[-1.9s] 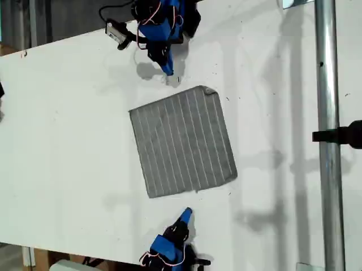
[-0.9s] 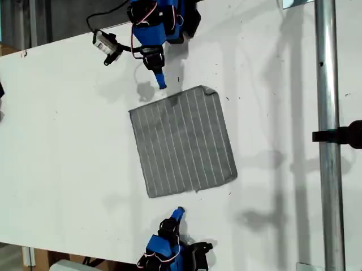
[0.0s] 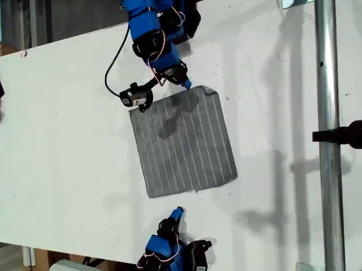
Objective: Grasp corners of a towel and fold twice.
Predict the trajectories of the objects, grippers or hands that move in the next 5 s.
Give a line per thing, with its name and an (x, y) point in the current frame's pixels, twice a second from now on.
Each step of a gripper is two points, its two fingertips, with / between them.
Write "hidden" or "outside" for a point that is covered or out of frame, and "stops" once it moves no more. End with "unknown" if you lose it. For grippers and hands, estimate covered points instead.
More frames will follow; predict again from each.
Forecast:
gray striped towel: (182, 143) (182, 143) (181, 143) (180, 143) (180, 143) (180, 143) (179, 143) (179, 143) (176, 143) (171, 145) (167, 146)
robot's left gripper: (181, 206)/(181, 206) (182, 206)/(182, 206) (179, 206)/(180, 206) (175, 204)/(175, 204) (176, 193)/(176, 193) (202, 183)/(190, 190) (214, 172)/(202, 181) (225, 172)/(220, 177) (223, 176)/(222, 176) (221, 178)/(221, 179) (175, 176)/(175, 177)
robot's right gripper: (187, 86)/(184, 84) (196, 91)/(182, 82) (196, 89)/(192, 87) (196, 93)/(196, 92) (196, 93)/(195, 93) (196, 93)/(195, 93) (195, 93)/(195, 93) (195, 93)/(195, 93) (200, 97)/(199, 96) (207, 104)/(207, 104) (153, 108)/(153, 108)

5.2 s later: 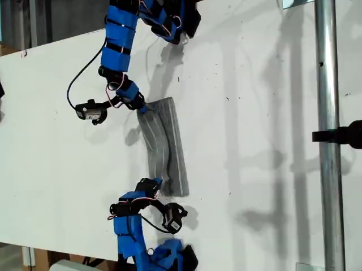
gray striped towel: (165, 147) (164, 147) (163, 148) (163, 148) (163, 151) (165, 159) (166, 155) (166, 134) (166, 125) (167, 132) (167, 134)
robot's left gripper: (161, 179)/(161, 179) (161, 181)/(161, 181) (171, 183)/(171, 184) (169, 189)/(164, 200) (167, 199)/(165, 204) (168, 203)/(167, 205) (169, 204)/(168, 206) (169, 204)/(168, 206) (169, 204)/(168, 206) (169, 204)/(168, 206) (171, 201)/(170, 203)
robot's right gripper: (142, 111)/(142, 111) (142, 116)/(141, 116) (159, 107)/(159, 107) (155, 104)/(148, 94) (146, 85)/(142, 70) (152, 110)/(150, 95) (157, 107)/(157, 106) (158, 74)/(158, 74) (149, 114)/(149, 113) (157, 142)/(156, 135) (134, 120)/(134, 115)

